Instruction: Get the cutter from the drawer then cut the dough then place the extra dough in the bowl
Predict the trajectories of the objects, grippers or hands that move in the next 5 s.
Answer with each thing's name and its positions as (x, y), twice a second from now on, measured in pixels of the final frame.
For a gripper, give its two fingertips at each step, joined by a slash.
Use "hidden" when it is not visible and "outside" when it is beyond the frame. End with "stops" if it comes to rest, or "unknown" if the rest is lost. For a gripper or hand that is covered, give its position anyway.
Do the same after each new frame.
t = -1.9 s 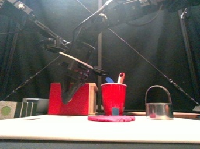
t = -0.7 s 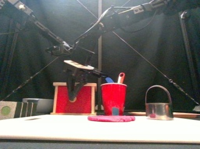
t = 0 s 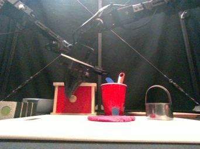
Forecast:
round metal cutter with handle: (159, 106) (159, 106) (159, 106) (159, 106) (159, 106) (159, 106) (159, 106) (155, 103) (144, 96) (133, 89) (119, 87)
robot's left gripper: (85, 96)/(85, 96) (90, 81)/(90, 80) (99, 74)/(99, 73) (101, 60)/(102, 59) (81, 43)/(81, 42) (67, 38)/(66, 36) (63, 39)/(62, 38) (62, 41)/(62, 39) (61, 43)/(61, 41) (61, 44)/(60, 43) (51, 56)/(51, 55)
robot's right gripper: (67, 90)/(67, 90) (73, 56)/(73, 56) (116, 50)/(116, 50) (144, 54)/(144, 54) (149, 48)/(147, 59) (155, 70)/(154, 76) (152, 75)/(151, 80) (151, 85)/(150, 89) (153, 86)/(153, 89) (144, 76)/(143, 78) (115, 68)/(115, 71)

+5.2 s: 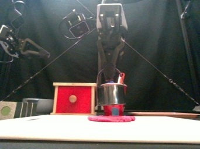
round metal cutter with handle: (111, 90) (111, 95) (109, 99) (111, 100) (112, 101) stops
robot's left gripper: (46, 55)/(46, 54) (45, 56)/(44, 55) (44, 57)/(43, 56) (44, 57)/(43, 56) (44, 58)/(43, 56) (44, 58)/(43, 56) (45, 57)/(44, 56) (51, 48)/(50, 46) (66, 51)/(66, 49) (77, 43)/(77, 42) (79, 48)/(79, 47)
robot's right gripper: (108, 70)/(108, 73) (107, 75)/(108, 77) (106, 79)/(107, 80) (107, 79)/(108, 81) (108, 82)/(108, 84) (106, 82)/(109, 86) (93, 71)/(98, 78) (101, 57)/(107, 64) (104, 51)/(108, 61) (106, 40)/(105, 51) (127, 46)/(122, 64)

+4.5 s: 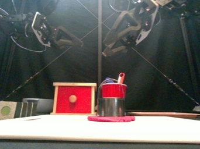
robot's left gripper: (77, 43)/(77, 42) (79, 49)/(79, 48) (82, 45)/(81, 43) (84, 40)/(84, 37) (81, 54)/(80, 52) (91, 77)/(86, 69) (91, 73)/(84, 62) (95, 81)/(91, 73) (99, 87)/(95, 80) (98, 89)/(94, 83) (97, 89)/(94, 86)
robot's right gripper: (107, 39)/(106, 51) (126, 47)/(122, 64) (132, 52)/(126, 73) (157, 27)/(146, 46) (137, 52)/(134, 64) (137, 54)/(133, 66) (132, 56)/(129, 69) (126, 68)/(124, 80) (120, 74)/(120, 85) (119, 80)/(120, 88) (119, 83)/(120, 90)

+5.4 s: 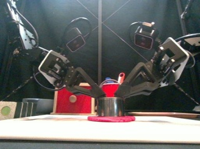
robot's left gripper: (95, 91)/(93, 89) (89, 99)/(86, 98) (89, 104)/(85, 103) (87, 110)/(84, 110) (87, 111)/(84, 111) (86, 113)/(83, 113) (86, 115)/(82, 115) stops
robot's right gripper: (119, 85)/(120, 89) (122, 91)/(122, 94) (125, 96)/(125, 99) (128, 101)/(128, 104) (128, 103)/(128, 106) (127, 102)/(127, 105) (127, 103)/(127, 106) stops

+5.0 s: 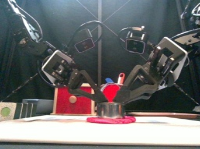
round metal cutter with handle: (111, 105) (111, 105) (111, 105) (110, 104) (111, 104) (112, 103) (111, 103) (107, 101) stops
flat pink dough: (111, 120) (111, 120) (111, 120) (111, 120) (111, 120) (111, 120) (110, 119) (108, 118) stops
robot's left gripper: (85, 116)/(82, 115) (84, 116)/(81, 116) (84, 116)/(81, 116) (83, 117)/(80, 117) (84, 109)/(80, 109) (85, 109)/(78, 107) (90, 99)/(83, 96) (90, 98)/(82, 94) (90, 87)/(83, 81) (86, 89)/(79, 82) (82, 100)/(79, 97)
robot's right gripper: (127, 104)/(127, 107) (128, 107)/(127, 109) (127, 106)/(126, 108) (126, 105)/(125, 108) (125, 99)/(124, 104) (119, 93)/(118, 100) (116, 89)/(114, 97) (114, 85)/(112, 94) (114, 69)/(112, 80) (117, 71)/(114, 82) (112, 68)/(110, 79)

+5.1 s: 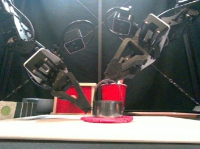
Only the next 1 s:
robot's left gripper: (82, 101)/(79, 99) (82, 109)/(78, 108) (82, 109)/(78, 108)
robot's right gripper: (111, 67)/(109, 79) (110, 71)/(108, 83) (108, 76)/(106, 86)

